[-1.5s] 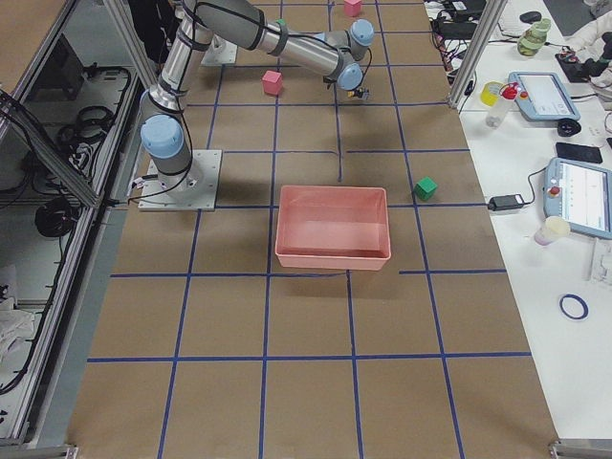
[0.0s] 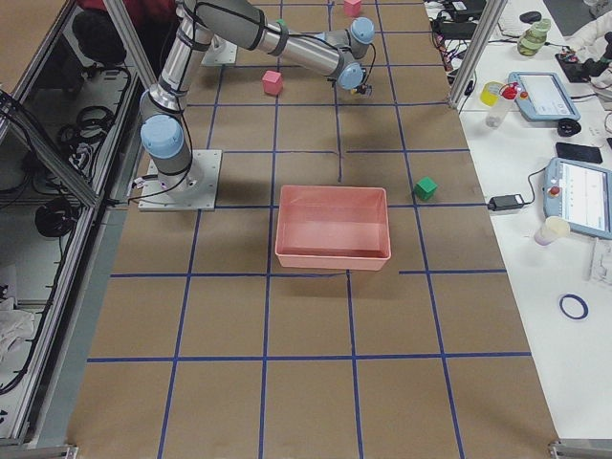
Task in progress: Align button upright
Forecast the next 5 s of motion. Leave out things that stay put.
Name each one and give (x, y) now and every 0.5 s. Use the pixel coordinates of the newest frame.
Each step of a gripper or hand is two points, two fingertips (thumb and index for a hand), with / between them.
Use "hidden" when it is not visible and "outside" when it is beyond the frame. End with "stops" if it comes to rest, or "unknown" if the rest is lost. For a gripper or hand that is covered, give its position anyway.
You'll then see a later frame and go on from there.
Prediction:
robot's right gripper: (334, 85)/(350, 86) (338, 85)/(351, 85) (340, 83)/(350, 83) (342, 85)/(351, 85) (349, 82)/(358, 82) (345, 84)/(363, 83) (349, 85)/(361, 87) (341, 83)/(362, 87) (341, 83)/(361, 80) (345, 86)/(363, 79) (353, 87)/(361, 84)

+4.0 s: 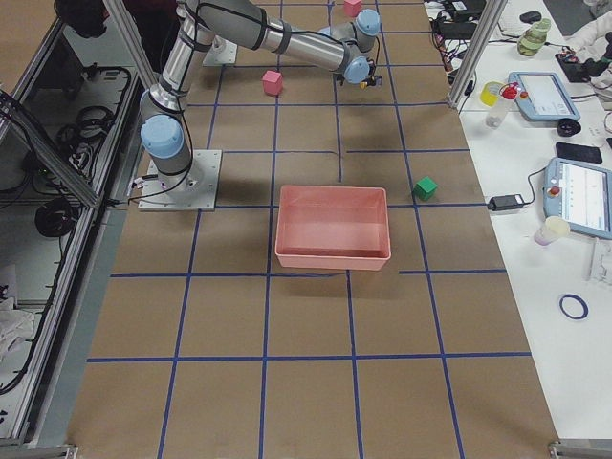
yellow-capped black push button: (371, 82) (372, 83) (371, 84) (369, 86) (367, 87) (362, 90) (356, 95) (352, 95) (350, 91) stops
hand on the left: outside outside outside outside outside outside (106, 44)/(107, 52) (91, 35)/(92, 43) outside outside outside
hand on the right: outside outside outside outside outside outside (142, 80)/(141, 87) (126, 82)/(125, 89) (120, 86)/(117, 93) (121, 85)/(116, 92) (115, 79)/(111, 85)
robot's right gripper: (341, 83)/(361, 80) (345, 86)/(363, 79) (352, 87)/(361, 84) (350, 80)/(369, 79) (342, 77)/(363, 82) (332, 77)/(352, 84) (326, 82)/(346, 89) (323, 81)/(342, 90) (324, 72)/(343, 82) stops

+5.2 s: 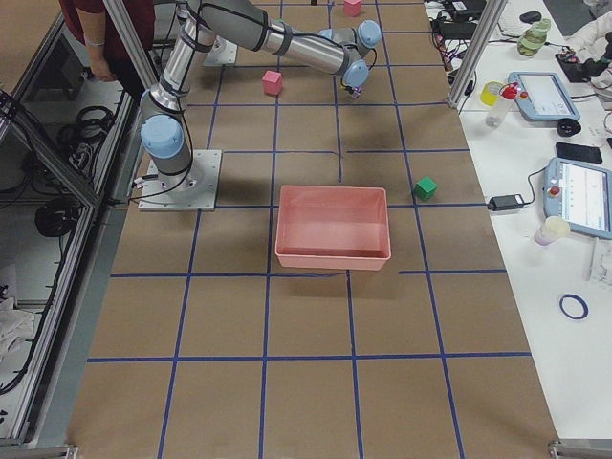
hand on the right: (113, 76)/(109, 81) outside outside outside (100, 82)/(97, 89) (106, 84)/(101, 90) (114, 86)/(110, 92) (120, 87)/(115, 94) (121, 88)/(116, 94) (116, 84)/(111, 91) (108, 78)/(104, 86)
robot's right gripper: (326, 69)/(344, 80) (328, 74)/(347, 84) (336, 76)/(355, 82) (333, 82)/(353, 88) (331, 73)/(349, 85) (331, 63)/(346, 79) (339, 74)/(358, 84) (356, 80)/(373, 93) (354, 81)/(359, 99) (336, 73)/(337, 91) (330, 64)/(331, 83)

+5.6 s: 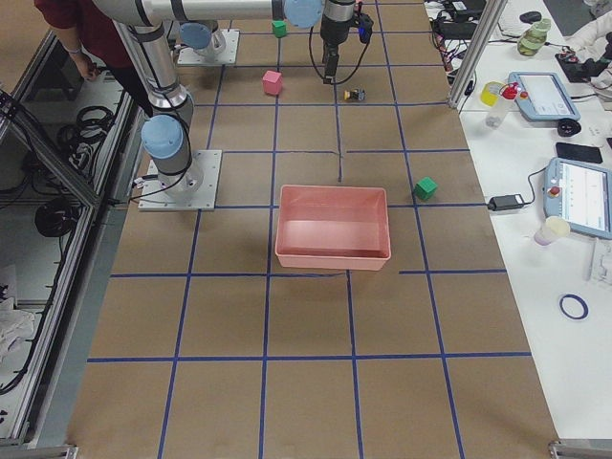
robot's left gripper: outside/(314, 11) (321, 5)/(322, 19) (328, 20)/(330, 35) (336, 36)/(338, 49) (342, 52)/(346, 65) (349, 66)/(352, 78) (358, 74)/(361, 86) (361, 79)/(364, 91) (362, 81)/(364, 93) (362, 83)/(364, 95) (363, 87)/(364, 92)
robot's right gripper: (326, 64)/(327, 83) (326, 65)/(327, 83) (326, 65)/(327, 84) (325, 65)/(326, 84) (325, 66)/(326, 85) (328, 71)/(329, 89) (334, 74)/(334, 93) stops

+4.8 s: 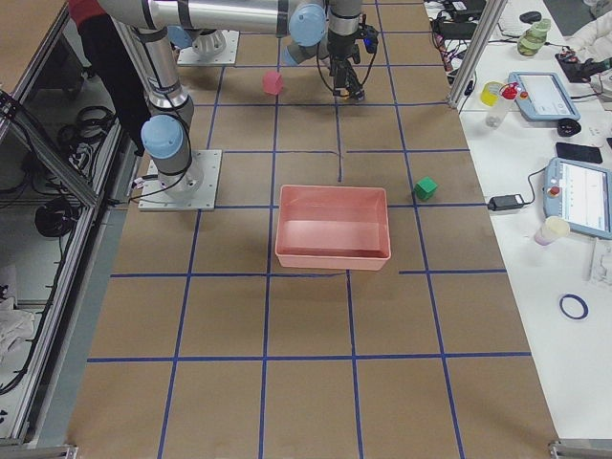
yellow-capped black push button: (355, 95) (356, 86) (356, 78) hidden hidden hidden (338, 84) (337, 88) (336, 92) stops
hand on the right: outside outside (92, 69)/(90, 77) (84, 62)/(82, 69) (79, 64)/(76, 71) (80, 81)/(77, 88) (81, 97)/(77, 104) (75, 94)/(71, 100) (69, 89)/(65, 95) (74, 92)/(70, 98) (65, 128)/(60, 134)
robot's left gripper: (363, 86)/(364, 94) (364, 85)/(365, 90) (366, 75)/(367, 80) (354, 68)/(356, 72) (342, 72)/(346, 76) (342, 78)/(348, 80) (338, 87)/(344, 89) (336, 92)/(342, 95) (335, 95)/(341, 98) (334, 87)/(350, 94) (340, 63)/(356, 69)
robot's right gripper: (333, 77)/(336, 95) (334, 76)/(337, 94) (334, 76)/(338, 94) (335, 79)/(338, 96) (334, 74)/(337, 91) (329, 63)/(331, 82) (323, 65)/(325, 84) (320, 68)/(323, 87) stops

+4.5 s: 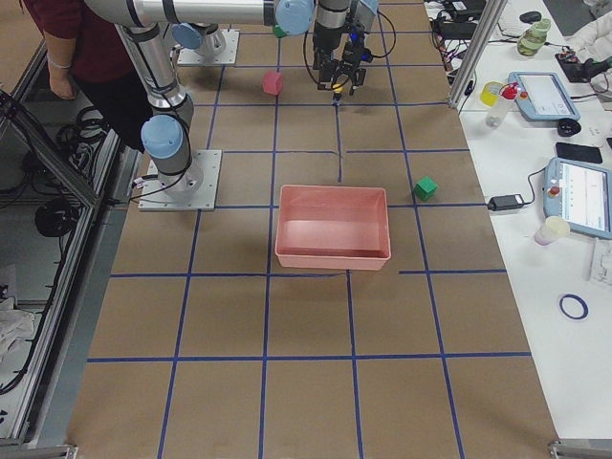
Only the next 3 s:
hand on the right: (75, 92)/(71, 99) (64, 131)/(59, 137) outside outside outside outside outside
robot's left gripper: (334, 86)/(351, 93) (339, 59)/(356, 65) (329, 14)/(341, 22) outside outside outside outside

